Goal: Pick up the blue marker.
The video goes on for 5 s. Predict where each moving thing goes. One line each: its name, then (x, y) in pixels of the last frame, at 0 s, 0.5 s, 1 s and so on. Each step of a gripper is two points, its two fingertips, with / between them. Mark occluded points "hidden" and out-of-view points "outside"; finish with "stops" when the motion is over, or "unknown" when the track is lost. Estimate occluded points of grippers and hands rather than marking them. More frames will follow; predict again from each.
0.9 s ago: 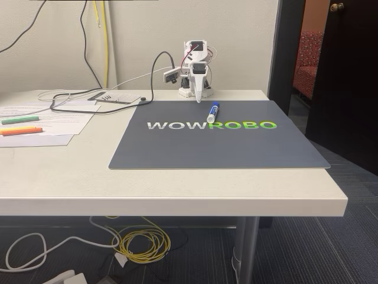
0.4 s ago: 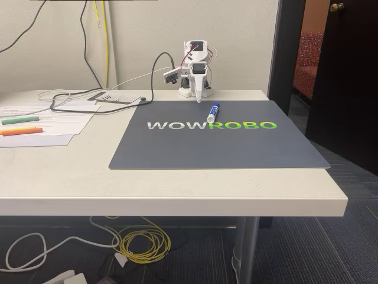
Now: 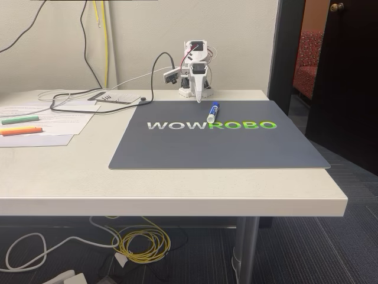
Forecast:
gripper: (199, 102)/(199, 102) (199, 102)/(199, 102) (199, 102)/(199, 102) (199, 102)/(199, 102) (202, 87)/(202, 87) (201, 82)/(201, 82) (197, 102)/(198, 102) (199, 110)/(199, 110) (209, 107)/(216, 106) (207, 115)/(217, 115) (206, 120)/(219, 119)

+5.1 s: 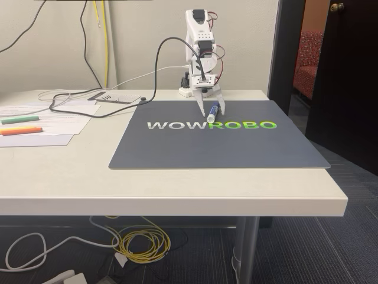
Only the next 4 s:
blue marker: (213, 112) (209, 112) (208, 111) (210, 98) (212, 81) (203, 63) (197, 56) (200, 46) (201, 41)
gripper: (206, 119)/(219, 119) (206, 120)/(213, 119) (206, 119)/(211, 119) (208, 113)/(212, 113) (211, 94)/(214, 93) (199, 68)/(200, 65) (189, 64)/(188, 60) (197, 56)/(196, 52) (196, 49)/(196, 45)

